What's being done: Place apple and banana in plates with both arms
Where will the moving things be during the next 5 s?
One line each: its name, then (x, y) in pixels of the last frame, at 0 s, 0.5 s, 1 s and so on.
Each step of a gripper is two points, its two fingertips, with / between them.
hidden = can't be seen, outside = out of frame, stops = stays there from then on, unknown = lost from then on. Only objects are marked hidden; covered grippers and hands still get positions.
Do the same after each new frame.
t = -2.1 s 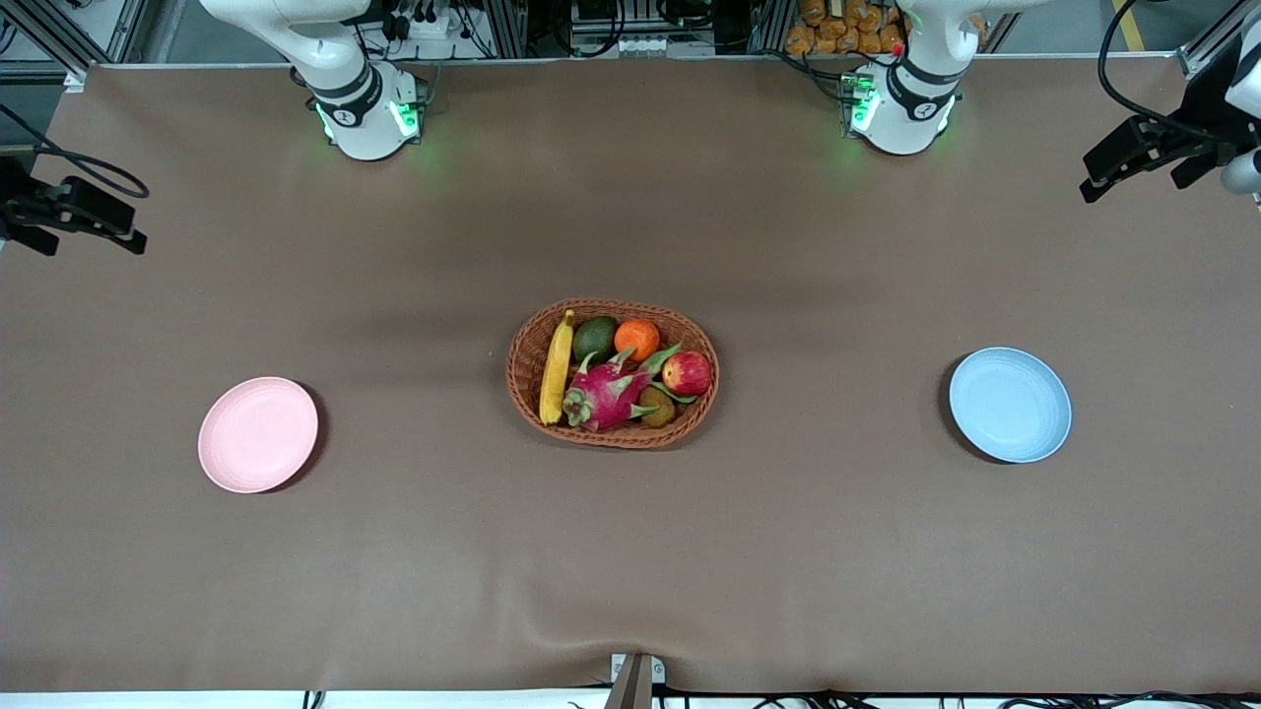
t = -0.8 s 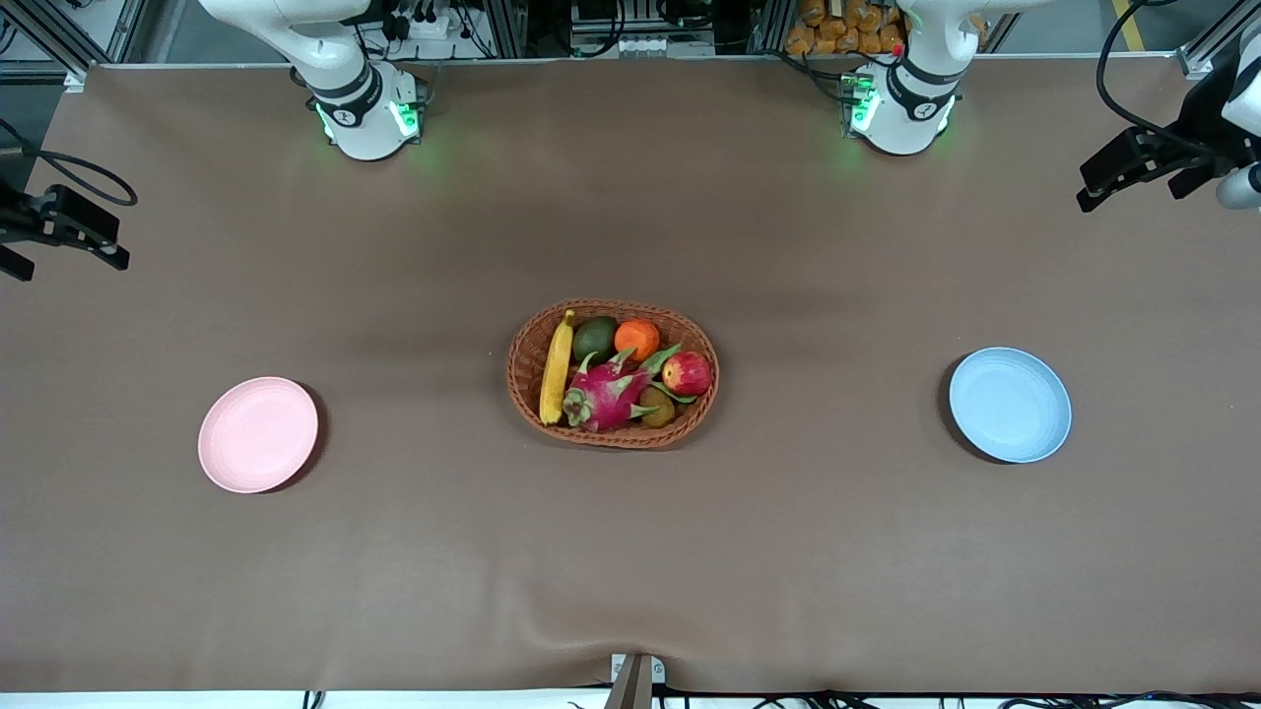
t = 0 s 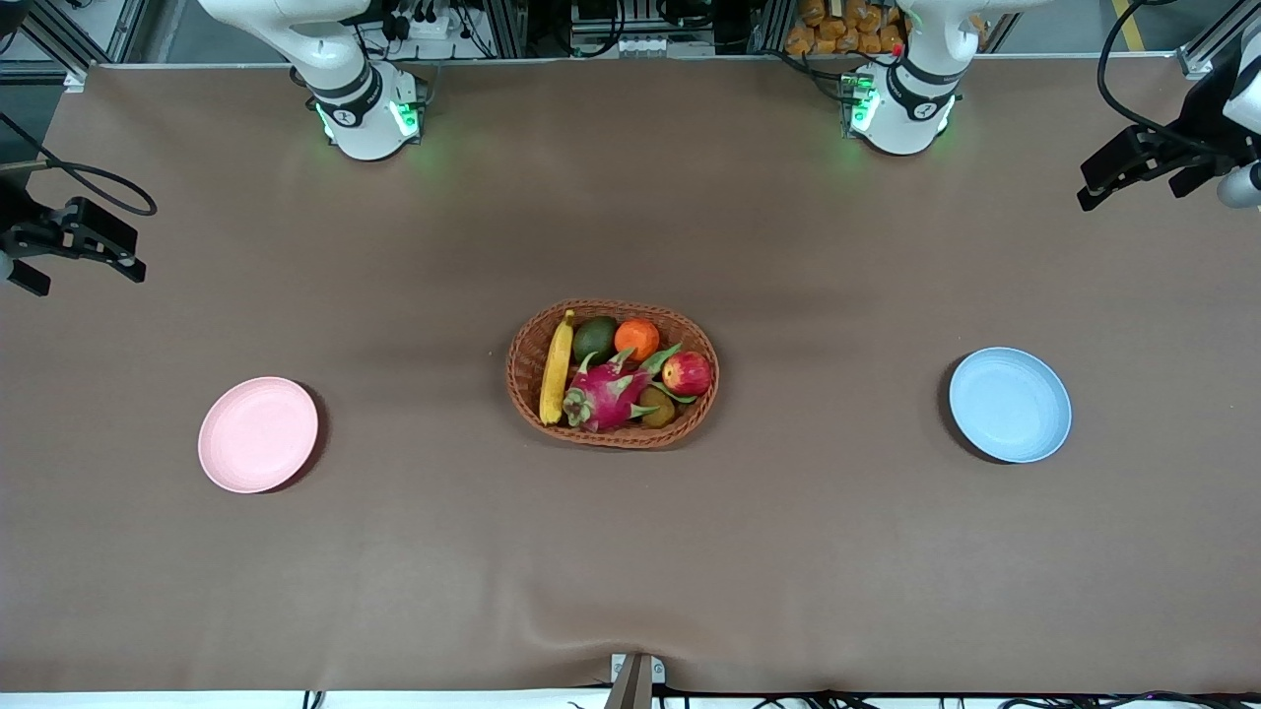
robot's left gripper: (1085, 203)/(1169, 189) (1081, 202)/(1164, 188) (1048, 208)/(1131, 199) (1020, 220)/(1102, 211) (947, 252)/(1023, 238) (833, 316)/(899, 300) (742, 368)/(798, 346) (697, 368)/(752, 347) (676, 383)/(728, 365) (666, 383)/(717, 367) (668, 382)/(712, 368)
robot's right gripper: (50, 287)/(139, 275) (50, 289)/(139, 277) (55, 285)/(141, 276) (51, 271)/(131, 272) (56, 270)/(136, 270) (50, 279)/(129, 280) (36, 287)/(114, 287) (52, 290)/(130, 286) (90, 293)/(169, 284) (126, 293)/(204, 279) (189, 303)/(265, 284)

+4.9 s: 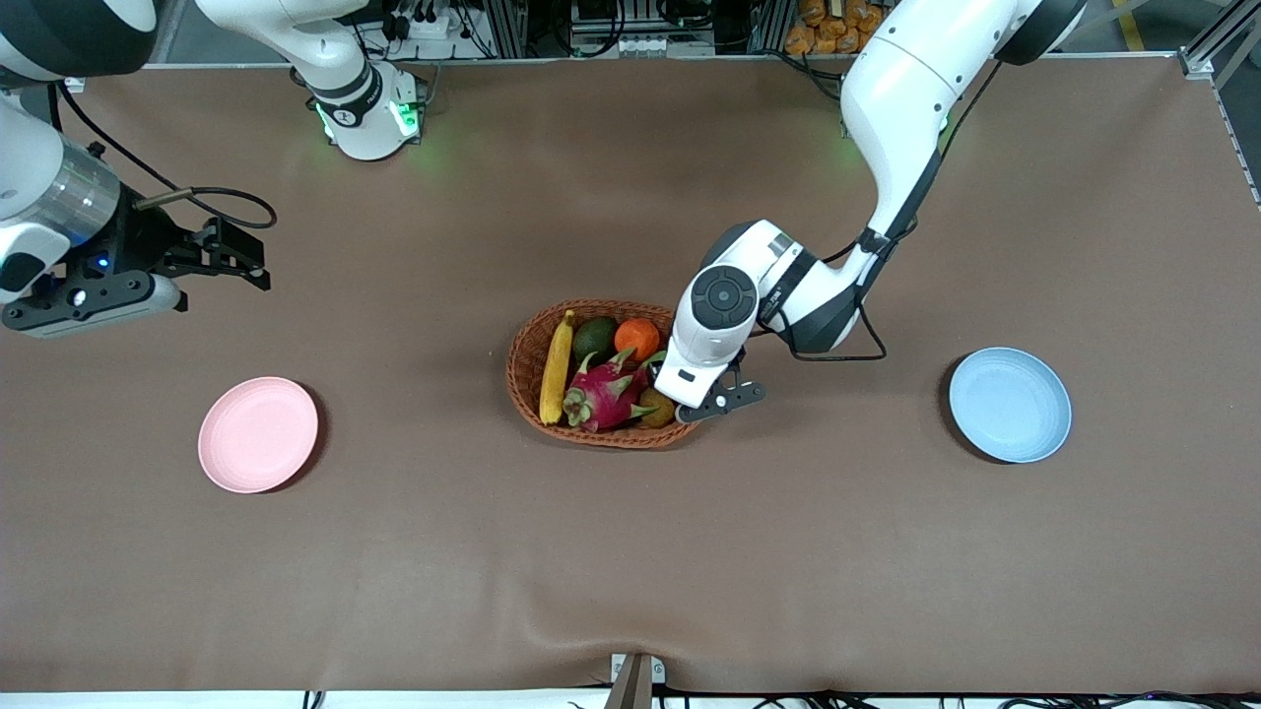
red apple: hidden hidden (686, 392) (809, 397) (939, 402) (1026, 404) (1009, 397) (993, 390) (990, 389) (987, 388) (978, 390)
robot's left gripper: (667, 382)/(713, 367) (671, 381)/(706, 369) (678, 392)/(716, 379) (817, 406)/(857, 385) (1023, 418)/(1061, 395) (1014, 412)/(1045, 392) (1001, 405)/(1029, 386) (1014, 415)/(1055, 387) (1115, 394)/(1168, 364) (1191, 365)/(1258, 337) (1218, 333)/outside
robot's right gripper: (187, 302)/(264, 283) (201, 318)/(273, 301) (222, 307)/(293, 289) (295, 352)/(359, 331) (416, 372)/(474, 346) (445, 372)/(500, 348) (509, 338)/(563, 324) (540, 321)/(592, 314) (543, 317)/(574, 314) stops

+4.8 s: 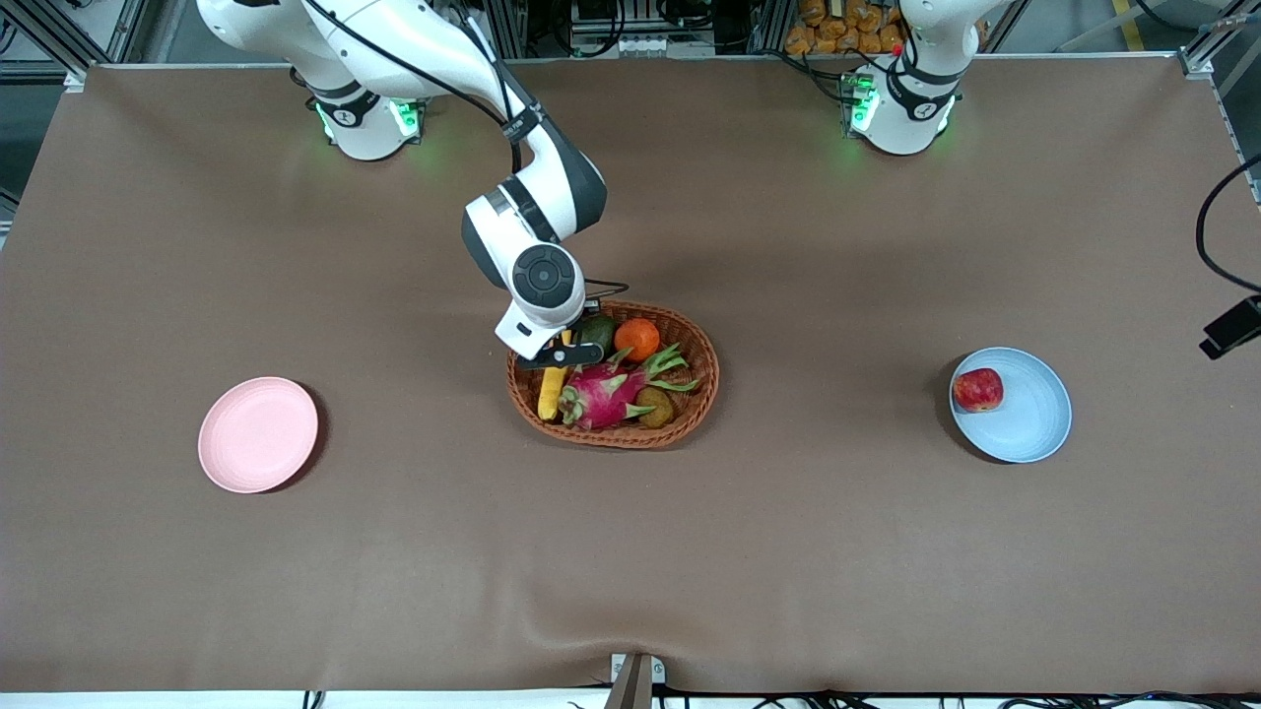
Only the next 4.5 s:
yellow banana: (556, 364) (528, 384) (452, 414) (315, 446) (244, 446) (256, 445) stops
robot's left gripper: (1214, 351)/outside (1189, 288)/outside (1136, 246)/(1214, 231) (1145, 225)/(1225, 211) (1141, 222)/(1221, 208) (1145, 222)/(1225, 208) (1146, 222)/(1226, 208) (1145, 223)/(1225, 208) (1135, 231)/(1216, 216) (1115, 230)/(1196, 216)
robot's right gripper: (552, 316)/(564, 315) (535, 324)/(547, 323) (475, 353)/(488, 354) (299, 385)/(312, 385) (237, 382)/(249, 381) (236, 397)/(259, 394) (150, 390)/(215, 380) (56, 291)/(134, 285) (34, 247)/(111, 250) (24, 235)/(104, 237)

